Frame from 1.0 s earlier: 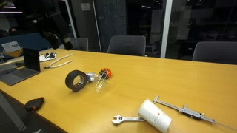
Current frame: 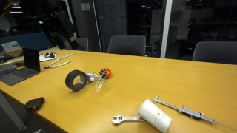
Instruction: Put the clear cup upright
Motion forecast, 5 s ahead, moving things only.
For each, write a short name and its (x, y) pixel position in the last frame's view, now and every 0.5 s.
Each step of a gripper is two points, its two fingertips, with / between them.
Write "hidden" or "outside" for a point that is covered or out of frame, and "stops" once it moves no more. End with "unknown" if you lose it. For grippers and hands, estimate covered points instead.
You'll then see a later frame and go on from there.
clear plastic cup: (101, 82) (101, 82) (101, 82) (101, 82) (101, 82) (101, 82) (102, 82) (107, 81) (112, 80) (129, 75) (143, 70)
gripper: (76, 47)/(64, 48) (88, 57)/(81, 53) (94, 75)/(88, 68) (103, 80)/(94, 74) (99, 77)/(91, 71) (96, 78)/(86, 72) (97, 83)/(86, 78) (110, 89)/(98, 87) (113, 88)/(106, 87) (131, 82)/(125, 81) (144, 79)/(138, 77)

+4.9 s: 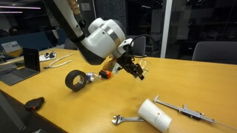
clear plastic cup: (141, 70) (152, 68) (149, 76) (147, 84) (144, 92) (144, 92) (147, 94) (153, 94) stops
gripper: (143, 79)/(137, 77) (152, 78)/(148, 77) (163, 83)/(161, 81) (144, 91)/(146, 88) (138, 103)/(140, 99) (138, 103)/(141, 100) (135, 105)/(140, 99) (136, 99)/(141, 93) (134, 66)/(136, 65) (117, 49)/(116, 50) (94, 48)/(90, 48)

